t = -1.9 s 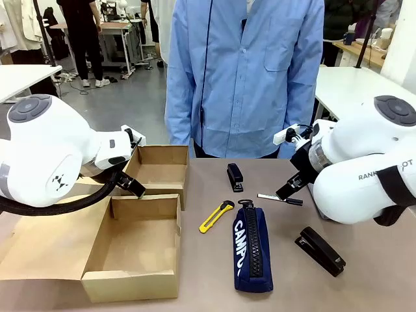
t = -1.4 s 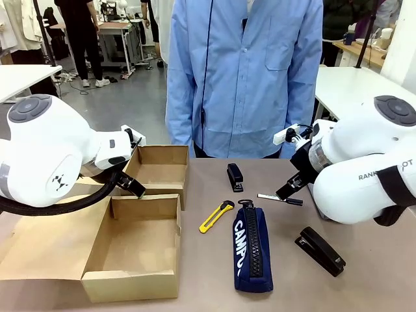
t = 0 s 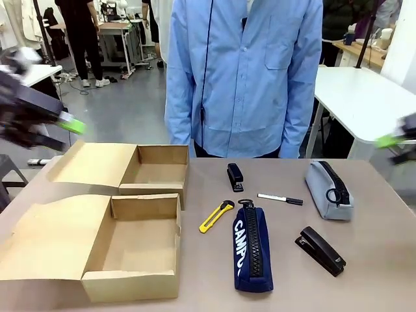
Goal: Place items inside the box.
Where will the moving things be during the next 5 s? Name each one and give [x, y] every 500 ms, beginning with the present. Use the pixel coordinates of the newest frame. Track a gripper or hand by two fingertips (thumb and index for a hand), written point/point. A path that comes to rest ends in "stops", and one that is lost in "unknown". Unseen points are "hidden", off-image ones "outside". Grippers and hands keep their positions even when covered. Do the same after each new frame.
gray pencil case: [329, 190] [329, 190] [329, 190] [329, 190] [329, 190] [310, 177] [278, 155] [246, 132] [170, 131] [146, 162] [152, 172]
hand on the left: outside outside outside outside outside outside outside [217, 106]/[219, 121] [168, 112]/[155, 123] [150, 145]/[135, 140] [161, 166]/[146, 165]
hand on the right: outside outside outside [268, 139]/[265, 146] [298, 166]/[312, 176] [303, 169]/[324, 180] [278, 143]/[293, 154] [252, 116]/[262, 128] [257, 128]/[255, 136] [274, 158]/[276, 164] outside
robot's left gripper: [91, 139]/[73, 151] outside outside outside stops
robot's right gripper: [382, 165]/[367, 149] outside outside outside [415, 163]/outside outside outside outside/[414, 158] [324, 179]/[304, 166] [323, 181]/[300, 173] [265, 173]/[237, 177]

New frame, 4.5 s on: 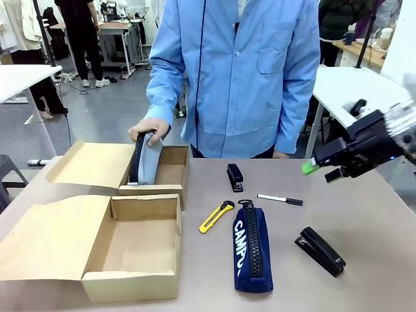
gray pencil case: [146, 162] [152, 172] stops
small black stapler: [235, 177] [235, 177] [235, 177] [235, 177] [235, 177] [236, 178] [237, 179] [243, 174] [246, 193] [222, 223] [208, 234]
hand on the left: [150, 145]/[135, 140] [161, 166]/[146, 165] [168, 159]/[138, 166] outside outside outside outside outside outside outside outside
hand on the right: [274, 158]/[276, 164] outside outside outside outside outside outside [275, 149]/[272, 155] [278, 184]/[285, 188] outside outside
robot's right gripper: [323, 181]/[300, 173] [265, 173]/[237, 177] [249, 169]/[223, 172] [247, 177]/[224, 178] [246, 181]/[228, 183] [239, 182]/[234, 183] [240, 182]/[231, 183] [245, 175]/[235, 177] [255, 191]/[243, 195] [208, 236]/[199, 248] [205, 233]/[196, 245]

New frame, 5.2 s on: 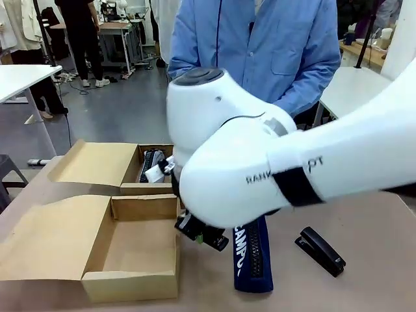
small black stapler: [209, 235] [190, 224] [186, 225] [179, 227] [155, 243] [156, 247] stops
hand on the left: outside [177, 155]/[166, 156] [178, 167]/[176, 177] [178, 162]/[172, 169] outside outside outside outside outside outside outside
robot's right gripper: [208, 231]/[198, 241] [195, 221]/[181, 223] [191, 222]/[176, 223] [182, 221]/[167, 223] [160, 238]/[145, 241] [164, 237]/[141, 242] [164, 235]/[138, 240] [175, 218]/[137, 222] [232, 200]/[196, 191] [234, 183]/[201, 166] [351, 177]/[336, 140]

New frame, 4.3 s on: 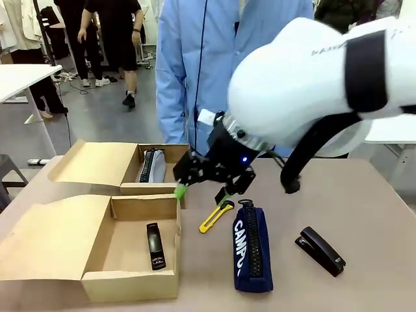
yellow utility knife: [216, 216] [214, 217] [211, 217] [205, 212] [184, 184] [171, 173] [172, 179] stops
hand on the left: outside outside outside [210, 206]/[209, 220] [190, 174]/[188, 186] [181, 153]/[178, 163] outside outside outside outside outside
robot's right gripper: [215, 205]/[178, 197] [306, 169]/[283, 138] [378, 182]/[389, 144] [378, 194]/[400, 159] [383, 188]/[407, 154] [383, 189]/[406, 155] [383, 189]/[406, 155] [349, 199]/[346, 172] [338, 220]/[302, 217] [328, 219]/[293, 214] [300, 227]/[262, 226]

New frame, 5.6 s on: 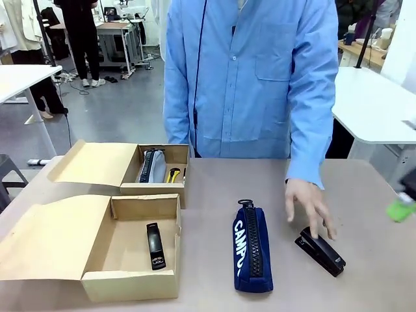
large black stapler: [320, 252] [320, 237] [283, 180] [237, 137] [191, 152] [175, 169] [178, 175] stops
navy CAMPUS pencil case: [252, 248] [252, 248] [252, 248] [252, 248] [252, 248] [252, 248] [252, 248] [252, 248] [252, 248] [251, 241] [249, 232]
hand on the left: outside outside [220, 131]/[219, 140] [218, 126]/[217, 138] [194, 144]/[184, 151] [182, 164]/[167, 166] [182, 162]/[170, 170] [207, 133]/[206, 139] outside outside outside
hand on the right: [290, 220]/[315, 237] [305, 221]/[317, 238] [275, 173]/[286, 185] [243, 129]/[253, 141] outside outside outside outside outside outside outside
robot's right gripper: outside/[389, 218] outside outside [404, 236]/[370, 225] [296, 238]/[255, 237] [266, 235]/[228, 236] [267, 250]/[232, 250] [252, 254]/[243, 254] [249, 253]/[247, 253] [251, 251]/[249, 251] [240, 230]/[238, 230]

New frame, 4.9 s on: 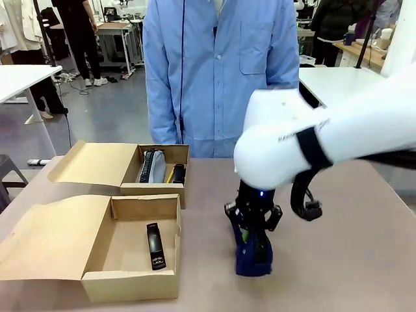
navy CAMPUS pencil case: [251, 235] [242, 220] [220, 229] [186, 212] [151, 195] [272, 204] [318, 221] [324, 228] [323, 227] [313, 217] [278, 208]
cardboard box with hinged lid: [127, 172] [127, 172] [127, 172] [129, 167] [132, 162] [150, 163] [155, 169] [156, 173] stops
hand on the left: outside outside outside outside outside [170, 109]/[155, 118] [182, 129]/[172, 132] [189, 142]/[183, 144] [189, 138]/[184, 143] outside outside
hand on the right: outside outside outside outside [113, 137]/[98, 165] [148, 137]/[132, 158] [172, 155]/[169, 171] [182, 170]/[184, 180] [187, 171]/[187, 179] outside outside
robot's right gripper: [247, 238]/[244, 238] [236, 223]/[233, 222] [218, 229]/[215, 228] [150, 228]/[147, 228] [134, 213]/[131, 212] [269, 199]/[266, 198] [292, 212]/[290, 212] [292, 212]/[290, 212] [312, 233]/[310, 233] [293, 215]/[290, 215] [292, 213]/[289, 212]

